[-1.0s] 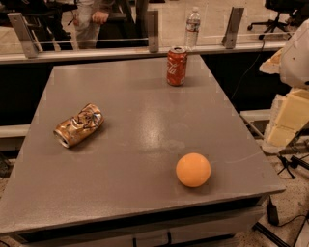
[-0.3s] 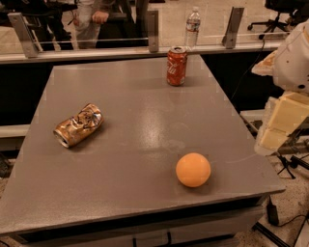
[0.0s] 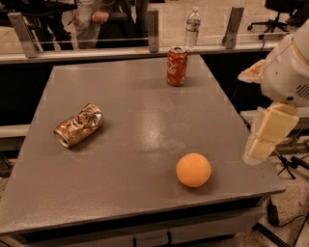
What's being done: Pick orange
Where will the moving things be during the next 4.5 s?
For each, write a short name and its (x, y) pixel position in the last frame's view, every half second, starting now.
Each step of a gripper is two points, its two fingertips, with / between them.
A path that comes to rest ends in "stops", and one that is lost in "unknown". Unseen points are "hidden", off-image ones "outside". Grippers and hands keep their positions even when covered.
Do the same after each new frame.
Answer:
orange ball: (193, 170) (193, 170) (193, 170) (193, 170) (193, 170) (193, 170) (193, 170) (193, 162) (196, 142) (196, 132)
robot gripper: (239, 78)/(251, 161) (220, 94)/(234, 180) (207, 105)/(223, 192) (196, 114)/(214, 200) (186, 123)/(205, 208) (186, 137)/(200, 200) (185, 151)/(195, 191) (185, 146)/(194, 180) (190, 125)/(197, 160) (189, 115)/(197, 150)

